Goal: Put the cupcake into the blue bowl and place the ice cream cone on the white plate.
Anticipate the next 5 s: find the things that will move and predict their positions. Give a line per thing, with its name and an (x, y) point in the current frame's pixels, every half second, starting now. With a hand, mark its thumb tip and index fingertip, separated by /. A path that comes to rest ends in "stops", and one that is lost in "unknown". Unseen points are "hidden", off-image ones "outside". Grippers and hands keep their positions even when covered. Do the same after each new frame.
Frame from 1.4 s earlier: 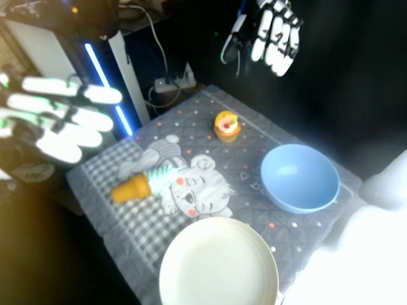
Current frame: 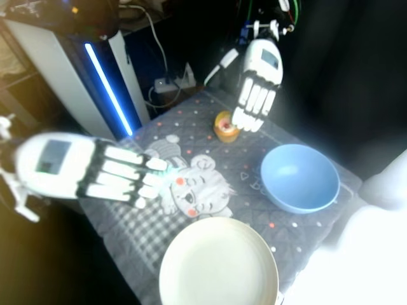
cupcake with fruit topping: (227, 126) (227, 126) (227, 126) (226, 124) (229, 116) (237, 107) (251, 105) (284, 132) (301, 148) (296, 167) (299, 184)
mint ice cream cone: (146, 184) (146, 184) (146, 184) (146, 183) (148, 179) (155, 173) (166, 176) (195, 216) (208, 240) (206, 255) (205, 262)
left robot hand: (120, 152)/(167, 165) (123, 156)/(178, 177) (126, 158)/(178, 181) (132, 166)/(172, 184) (140, 172)/(165, 184) (143, 166)/(169, 179) (151, 168)/(179, 184) (182, 207)/(214, 228) (198, 230)/(231, 257) (198, 224)/(257, 256) (196, 212)/(275, 245)
right robot hand: (205, 85)/(235, 125) (203, 91)/(227, 134) (204, 97)/(226, 140) (208, 103)/(223, 139) (216, 104)/(224, 127) (224, 96)/(235, 117) (235, 95)/(252, 115) (265, 123)/(292, 145) (280, 141)/(313, 164) (285, 146)/(329, 178) (281, 147)/(331, 184)

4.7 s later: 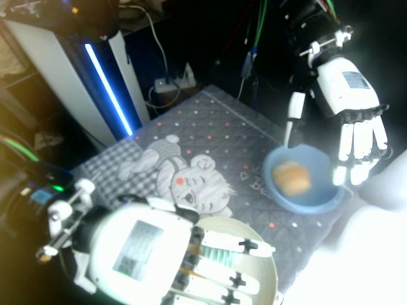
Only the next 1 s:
cupcake with fruit topping: (291, 178) (304, 189) (302, 190)
left robot hand: (196, 217)/(273, 250) (195, 208)/(275, 241) (165, 152)/(255, 159)
right robot hand: (286, 146)/(337, 184) (277, 147)/(327, 184) (262, 110)/(321, 132)

